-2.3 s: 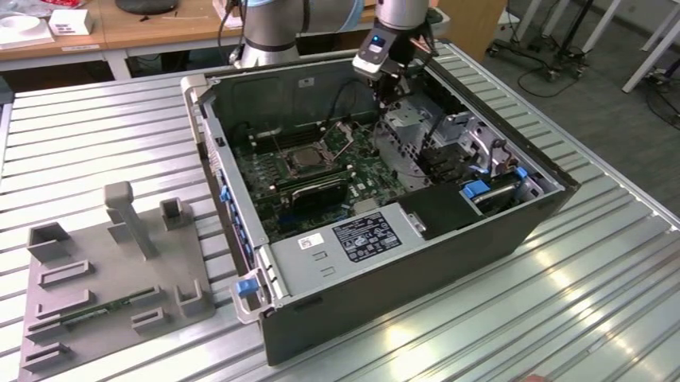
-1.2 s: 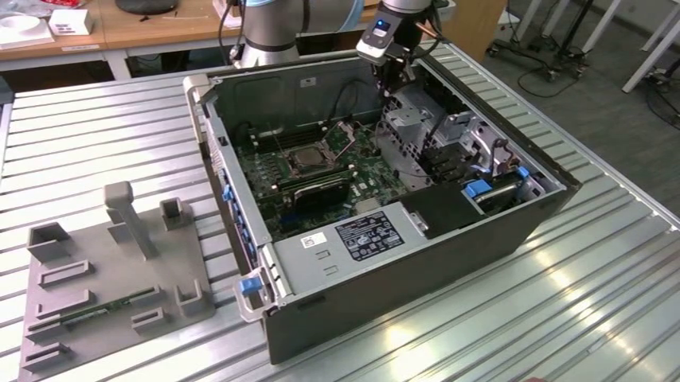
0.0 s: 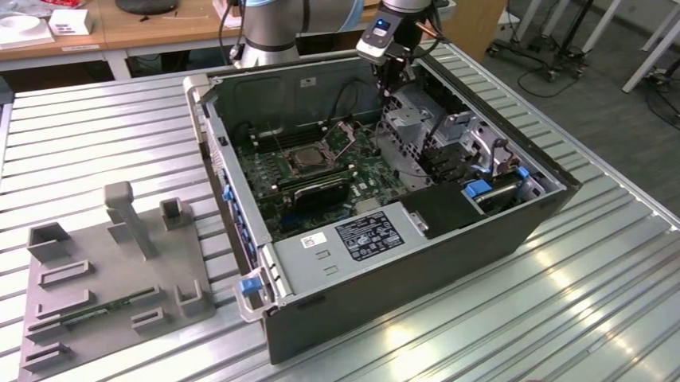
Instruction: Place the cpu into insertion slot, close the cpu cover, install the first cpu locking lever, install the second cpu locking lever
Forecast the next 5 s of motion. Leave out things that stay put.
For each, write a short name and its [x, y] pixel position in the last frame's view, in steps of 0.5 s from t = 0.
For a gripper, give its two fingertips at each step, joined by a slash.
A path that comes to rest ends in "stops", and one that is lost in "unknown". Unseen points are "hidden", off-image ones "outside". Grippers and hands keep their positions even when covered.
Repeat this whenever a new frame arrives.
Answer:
gripper: [385, 107]/[385, 107] [384, 107]/[384, 107] [379, 109]/[379, 109] [374, 111]/[374, 110] [371, 114]/[371, 114] [371, 114]/[371, 114] [371, 114]/[371, 114] [371, 114]/[371, 114] [370, 116]/[370, 116] [368, 120]/[368, 120] [366, 124]/[366, 123]

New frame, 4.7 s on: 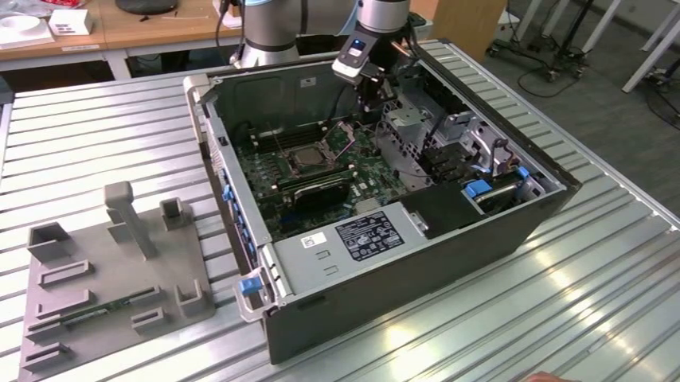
gripper: [367, 121]/[367, 121] [365, 125]/[365, 125] [365, 125]/[365, 125] [363, 126]/[363, 126] [363, 127]/[363, 127] [363, 129]/[363, 129] [361, 130]/[361, 130] [357, 130]/[357, 130] [355, 131]/[355, 131] [351, 132]/[351, 132] [346, 133]/[346, 133]

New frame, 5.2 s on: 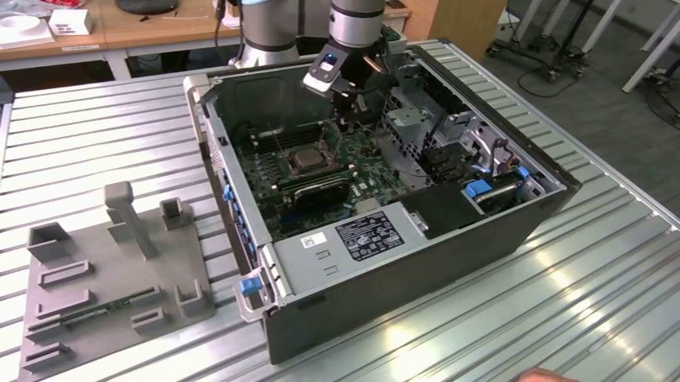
metal CPU socket cover: [331, 139] [325, 141] [318, 145] [310, 154] stops
gripper: [344, 134]/[344, 134] [338, 135]/[338, 135] [331, 138]/[331, 138] [326, 139]/[326, 139] [326, 139]/[326, 139] [326, 140]/[326, 140] stops

